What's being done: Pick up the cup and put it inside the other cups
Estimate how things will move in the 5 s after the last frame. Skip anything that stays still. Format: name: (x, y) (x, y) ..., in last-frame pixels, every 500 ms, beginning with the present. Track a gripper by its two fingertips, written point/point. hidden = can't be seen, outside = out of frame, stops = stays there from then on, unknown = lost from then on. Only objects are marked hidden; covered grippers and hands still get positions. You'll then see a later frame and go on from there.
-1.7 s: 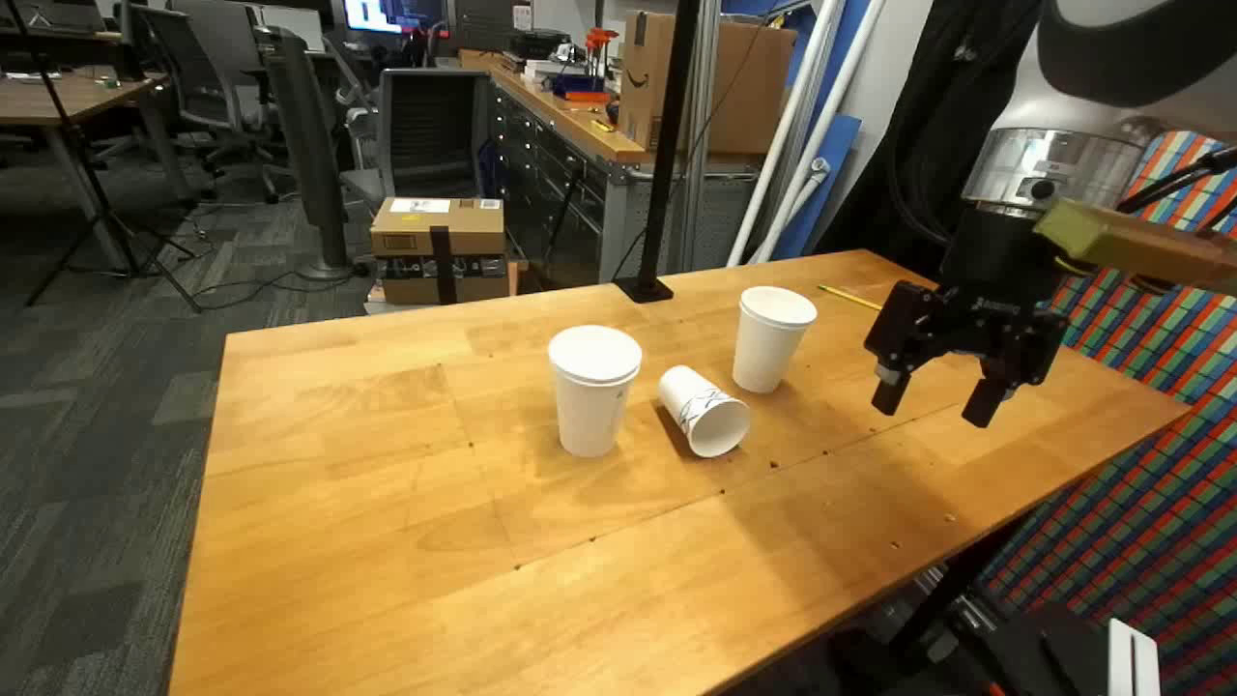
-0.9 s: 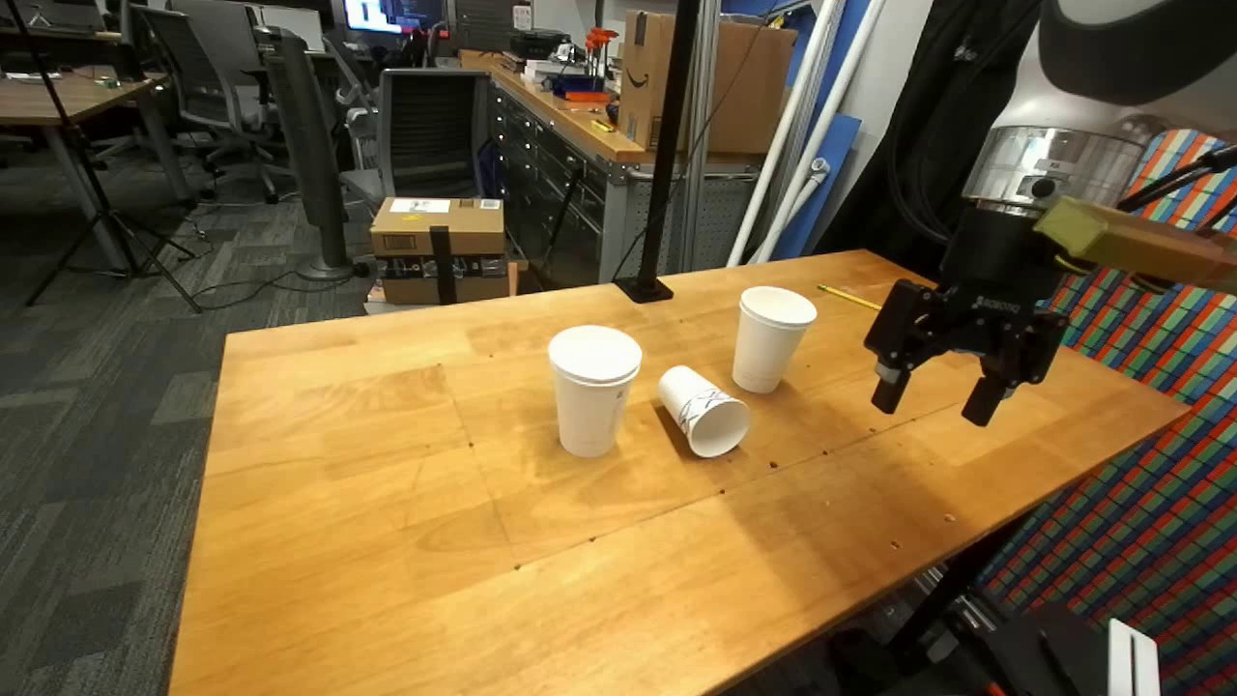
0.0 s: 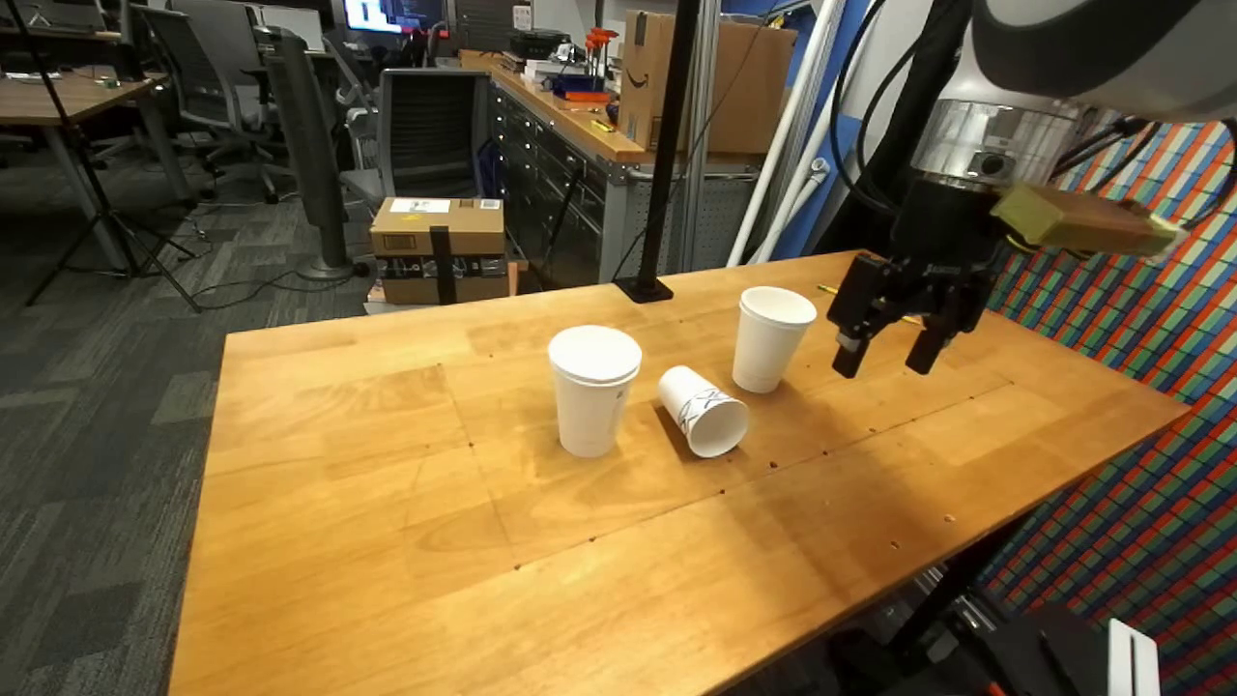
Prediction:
white paper cup: (771, 338) (771, 338) (771, 338) (771, 338) (771, 338) (771, 338) (777, 342) (779, 344) (775, 337) (763, 310) (731, 260)
gripper: (913, 368)/(846, 373) (844, 317)/(786, 331) (803, 295)/(757, 313) (786, 288)/(748, 309) (780, 305)/(751, 330) (786, 323)/(764, 348) (776, 344)/(768, 354) (771, 348)/(771, 348) (768, 340)/(768, 340) (758, 300)/(758, 300) (727, 255)/(727, 255)

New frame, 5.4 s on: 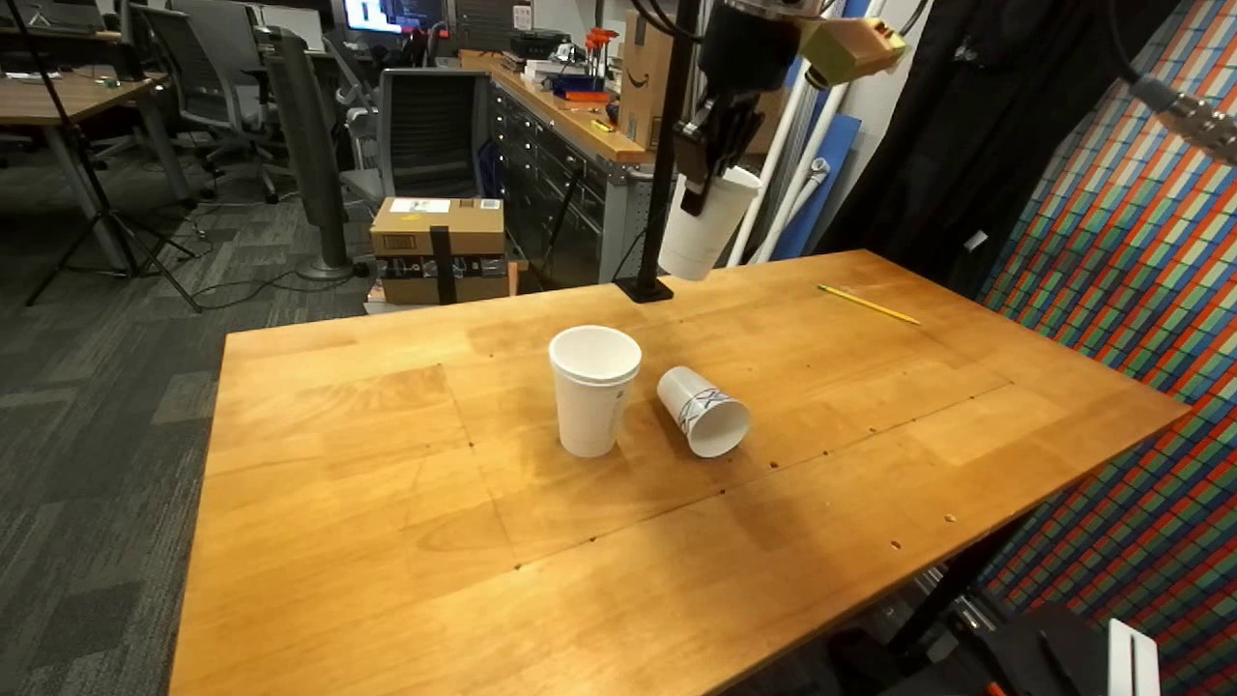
white paper cup: (705, 220) (680, 206) (637, 215) (614, 226) (611, 235) (607, 251) (604, 275) (600, 294) (604, 296) (603, 321) (600, 356)
gripper: (694, 209)/(694, 209) (665, 189)/(665, 189) (608, 201)/(608, 201) (571, 219)/(571, 219) (572, 223)/(572, 223) (567, 231)/(567, 231) (563, 260)/(563, 260) (563, 283)/(563, 283) (565, 281)/(565, 281) (584, 283)/(584, 284) (606, 297)/(570, 311)

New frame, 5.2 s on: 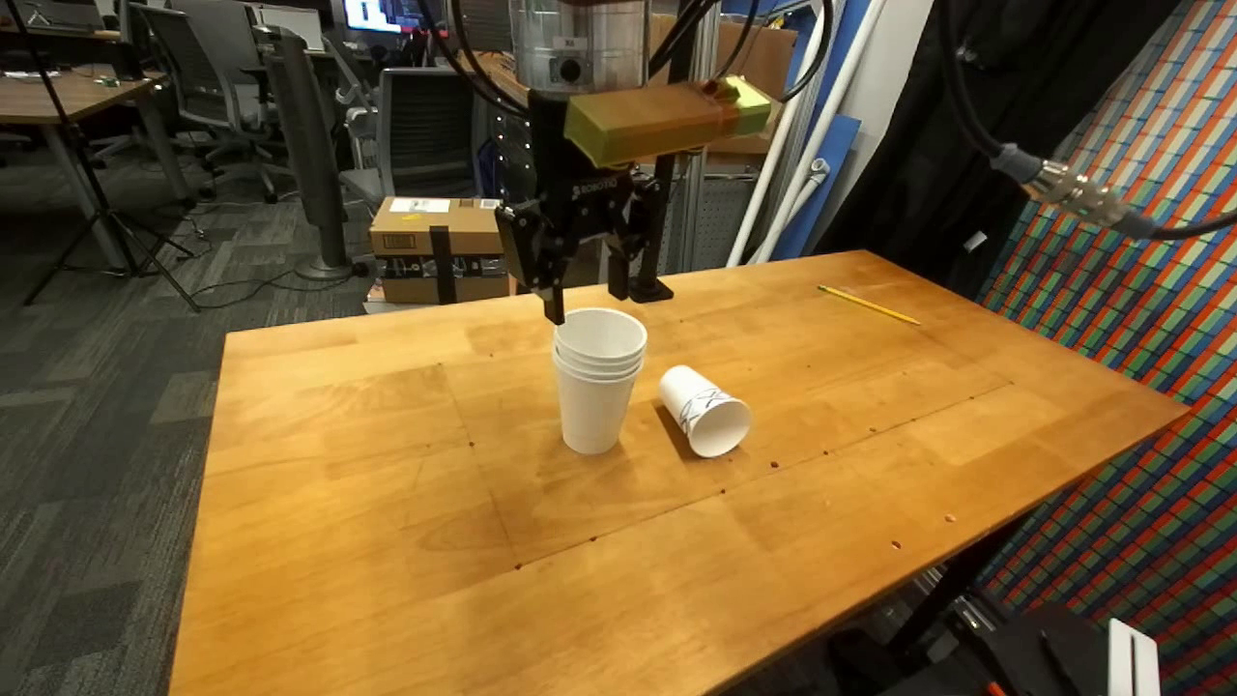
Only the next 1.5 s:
gripper: (614, 295)/(560, 317) (643, 276)/(564, 301) (689, 262)/(610, 274) (688, 264)/(609, 276)

